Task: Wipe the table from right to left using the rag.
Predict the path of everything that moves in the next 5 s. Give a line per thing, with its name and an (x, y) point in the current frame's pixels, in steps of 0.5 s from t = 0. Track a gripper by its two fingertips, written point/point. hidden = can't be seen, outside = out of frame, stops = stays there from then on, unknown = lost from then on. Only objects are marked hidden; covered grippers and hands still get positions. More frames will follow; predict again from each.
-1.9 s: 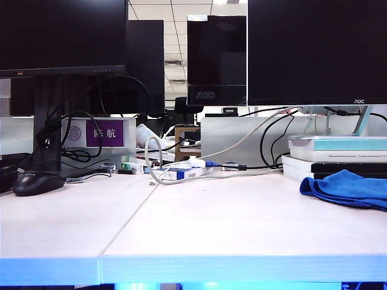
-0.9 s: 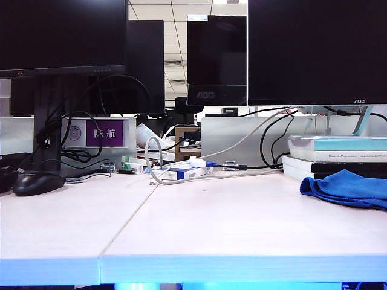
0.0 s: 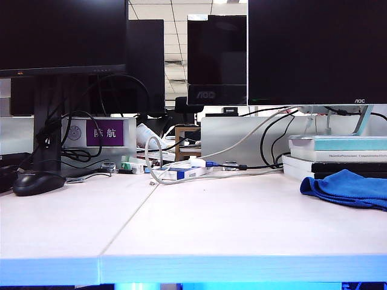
blue rag: (352, 190) (352, 190) (352, 190) (352, 190) (352, 190) (352, 190) (360, 192) (368, 196) (378, 198) (384, 198) (372, 199)
robot's right gripper: outside outside outside (366, 121)/(386, 121) (367, 161)/(386, 160) (363, 194)/(382, 192) (378, 199)/(379, 198) outside outside outside outside

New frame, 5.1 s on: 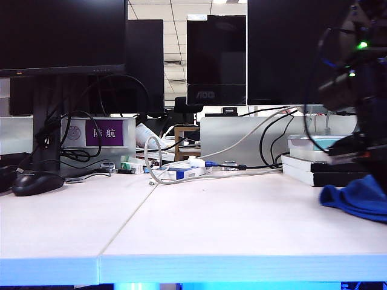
blue rag: (370, 199) (332, 201) (288, 202) (252, 205) (217, 207) (163, 206) (111, 207) (74, 209) (47, 210) (18, 211) (9, 211)
robot's right gripper: outside (337, 210)/(339, 210) (287, 210)/(288, 210) (248, 212)/(250, 211) (219, 214)/(221, 214) (170, 210)/(171, 210) (123, 211)/(125, 211) (85, 214)/(87, 214) (43, 217)/(46, 216) outside outside

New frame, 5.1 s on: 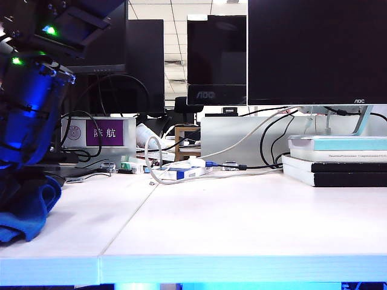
blue rag: (9, 211) (21, 215) (47, 219) (62, 218) (62, 218) (57, 219) (45, 220) (32, 223) (33, 224) stops
robot's right gripper: outside (9, 228)/(12, 228) (63, 229)/(65, 228) (70, 228)/(72, 228) (70, 228)/(72, 227) (60, 230)/(69, 227) (32, 231)/(35, 230) outside/(18, 231) outside/(28, 210) outside/(32, 212) outside/(32, 212)

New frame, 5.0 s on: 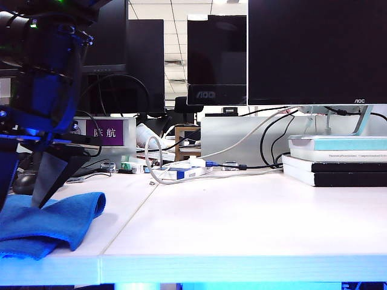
robot's left gripper: outside (10, 182)/(10, 182) (13, 194)/(13, 194) (4, 213)/(4, 213) (4, 213)/(4, 213) (14, 137)/(14, 137) outside outside outside outside outside
robot's right gripper: outside/(32, 212) outside/(31, 212) outside/(32, 208) outside/(29, 178) outside/(24, 105) outside outside outside outside outside outside

